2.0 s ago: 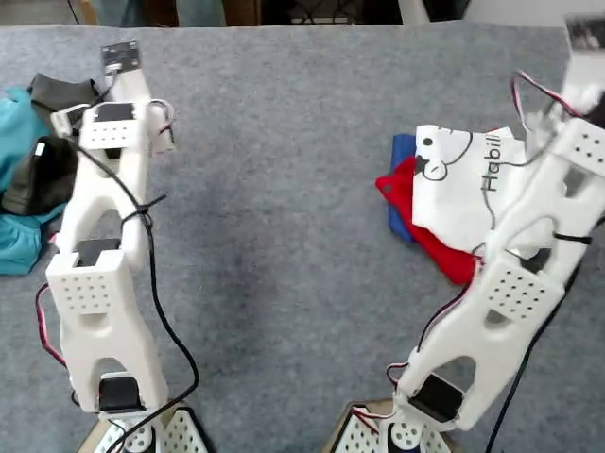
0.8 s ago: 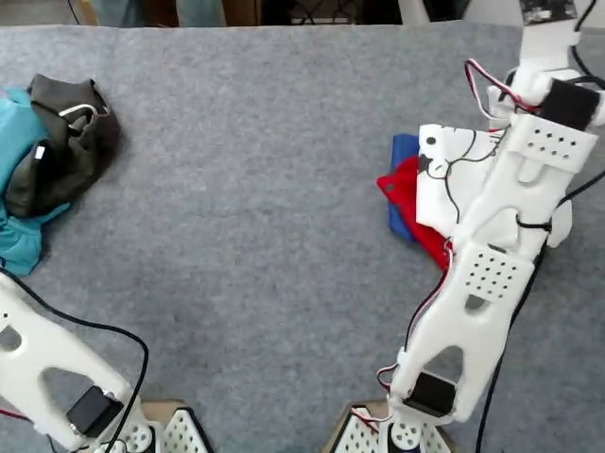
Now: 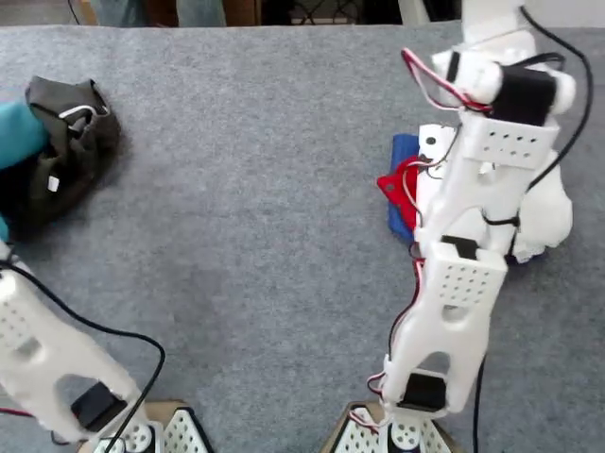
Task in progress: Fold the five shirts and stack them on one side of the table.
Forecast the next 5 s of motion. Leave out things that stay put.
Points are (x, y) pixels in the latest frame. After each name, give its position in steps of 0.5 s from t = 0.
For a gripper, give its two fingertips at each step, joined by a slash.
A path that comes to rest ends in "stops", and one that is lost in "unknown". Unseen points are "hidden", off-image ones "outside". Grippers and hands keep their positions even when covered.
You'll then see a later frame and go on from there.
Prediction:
teal shirt: (8, 160) (163, 225) (234, 305) (234, 305) (233, 304) (227, 304) (145, 295) (63, 297) (61, 297) (80, 292) (145, 270)
left gripper: (0, 206)/(4, 203) (165, 198)/(172, 195) (194, 253)/(214, 238) (109, 282)/(159, 270) (157, 277)/(195, 266) (176, 277)/(192, 272) (50, 273)/(57, 267) outside outside outside (16, 274)/(22, 268)
right gripper: (458, 94)/(483, 98) (435, 90)/(460, 93) (416, 109)/(441, 109) (315, 205)/(337, 196) (344, 242)/(364, 233) (345, 269)/(364, 259) (293, 254)/(313, 239) (200, 265)/(218, 246) (135, 276)/(149, 260) (173, 263)/(180, 257) (281, 225)/(288, 221)

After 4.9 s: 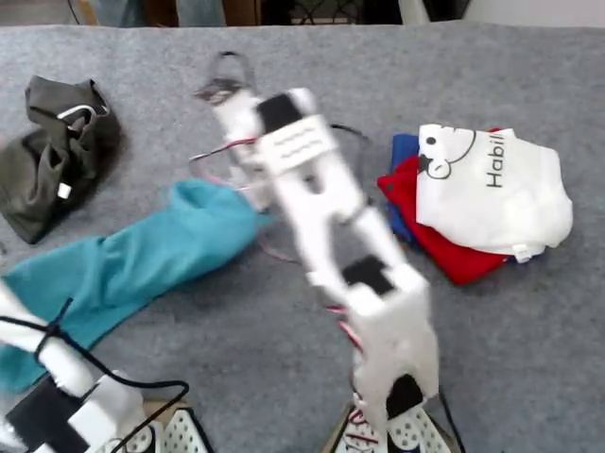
teal shirt: (128, 271) (213, 269) (203, 177) (208, 213) (213, 249) (214, 268) (212, 264) (214, 264) (214, 264) (207, 242) (193, 232)
left gripper: (0, 288)/(5, 282) (82, 218)/(90, 213) (78, 149)/(83, 142) (73, 204)/(88, 192) (68, 259)/(93, 242) (117, 262)/(158, 242) (241, 219)/(287, 210) (262, 224)/(308, 228) (278, 226)/(320, 233) (228, 176)/(249, 178) (177, 166)/(185, 164)
right gripper: (257, 212)/(265, 209) (374, 275)/(381, 271) (368, 214)/(376, 210) (367, 244)/(375, 240) (366, 274)/(373, 270) (369, 288)/(376, 283) (374, 280)/(382, 277) (384, 279)/(399, 273) (384, 279)/(399, 273) (386, 265)/(405, 256) (358, 254)/(379, 244)

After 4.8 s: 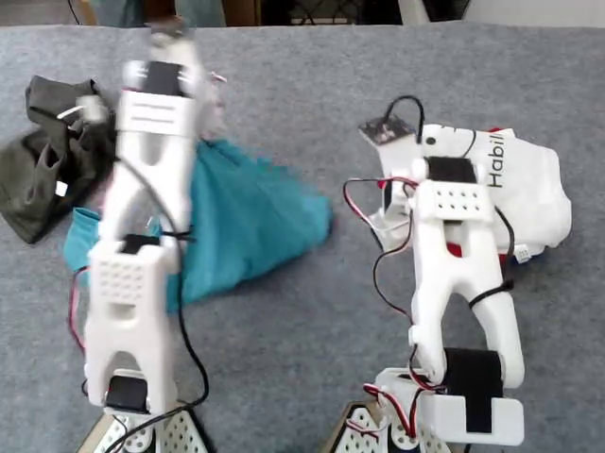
teal shirt: (203, 228) (178, 238) (153, 247) (139, 253) (140, 253) (138, 253) (142, 253) (143, 253) (145, 254) (151, 253) (178, 270)
left gripper: (199, 146)/(207, 144) (144, 197)/(152, 193) (90, 247)/(97, 242) (55, 277)/(62, 271) (52, 277)/(59, 271) (54, 277)/(62, 271) (63, 286)/(78, 275) (74, 291)/(90, 280) (85, 296)/(102, 285) (92, 299)/(110, 288) (92, 290)/(110, 278)
right gripper: (387, 256)/(408, 246) (316, 252)/(336, 241) (246, 249)/(263, 236) (220, 238)/(237, 225) (245, 224)/(264, 212) (205, 247)/(221, 233) (231, 241)/(243, 233) (219, 240)/(234, 229) (208, 238)/(226, 226) (211, 235)/(225, 225) (249, 253)/(257, 247)

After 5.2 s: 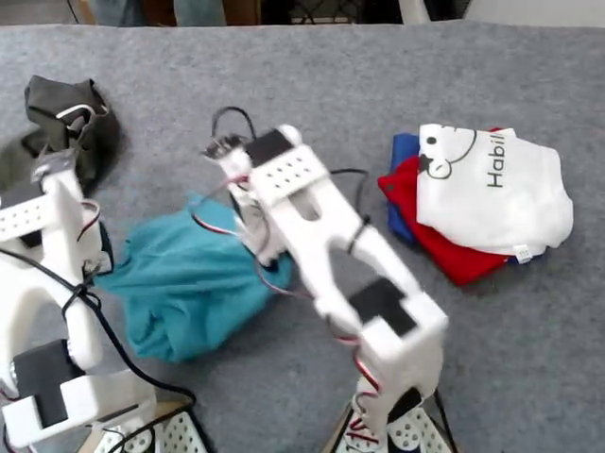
teal shirt: (193, 281) (223, 299) (229, 302) (229, 302) (228, 302) (227, 303) (224, 304) (224, 304) (233, 281) (249, 255) (277, 250)
left gripper: (92, 283)/(110, 271) (115, 282)/(129, 276) (128, 289)/(142, 284) (130, 291)/(145, 285) (129, 291)/(143, 285) (127, 291)/(142, 285) (122, 291)/(137, 285) (122, 291)/(137, 285) (132, 252)/(147, 246) (161, 218)/(178, 209) (200, 200)/(228, 189)
right gripper: (268, 267)/(276, 261) (311, 300)/(321, 296) (302, 264)/(319, 255) (254, 231)/(271, 223) (237, 231)/(254, 222) (230, 237)/(248, 226) (226, 247)/(237, 242) (235, 242)/(244, 237) (270, 194)/(279, 190) (314, 139)/(322, 135) (383, 138)/(390, 136)

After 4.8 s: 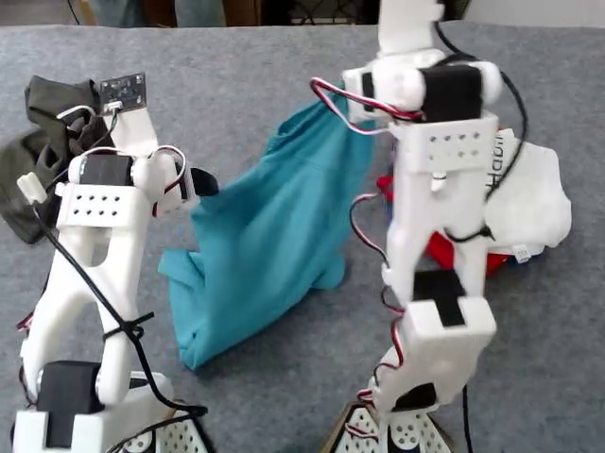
teal shirt: (266, 236) (295, 270) (318, 295) (326, 302) (326, 296) (323, 294) (323, 298) (314, 315) (308, 320) stops
left gripper: (197, 201)/(216, 191) (206, 199)/(244, 186) (228, 208)/(274, 197) (272, 237)/(309, 240) (268, 205)/(277, 205) (270, 185)/(279, 183) (274, 221)/(284, 220) (247, 277)/(258, 277) (197, 272)/(217, 268) (230, 218)/(248, 214) (239, 215)/(266, 217)
right gripper: (348, 98)/(356, 93) (435, 198)/(441, 200) (499, 270)/(504, 277) (516, 287)/(521, 293) (516, 287)/(521, 293) (516, 287)/(521, 293) (514, 286)/(519, 293) (508, 284)/(513, 290) (496, 279)/(500, 285) stops

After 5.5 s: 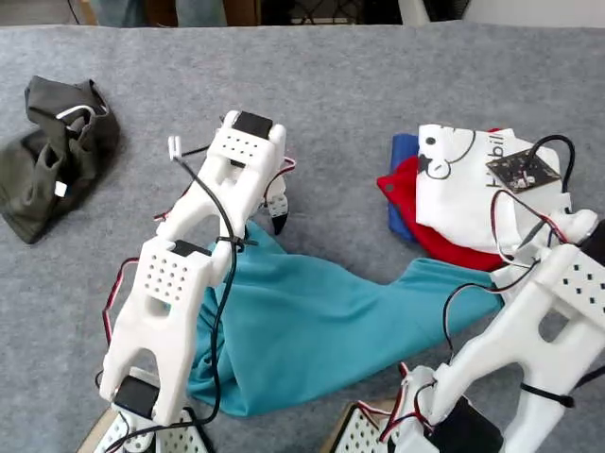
teal shirt: (308, 319) (297, 280) (287, 241) (276, 202) (271, 228) (302, 292) (242, 195) (245, 200) (248, 206) (250, 211) (250, 213)
left gripper: (236, 226)/(278, 234) (181, 218)/(211, 221) (127, 209)/(144, 207) (72, 200)/(78, 193) (0, 274)/(7, 267) (2, 309)/(7, 298) (15, 170)/(24, 163) (53, 186)/(61, 180) (90, 201)/(99, 197) (115, 218)/(123, 214) (120, 237)/(129, 233)
right gripper: (493, 277)/(497, 284) (476, 232)/(485, 236) (458, 186)/(473, 187) (441, 140)/(460, 139) (514, 114)/(539, 116) (553, 195)/(566, 191) (400, 15)/(412, 12) (379, 67)/(390, 64) (358, 120)/(368, 115) (345, 171)/(355, 166) (344, 221)/(352, 217)

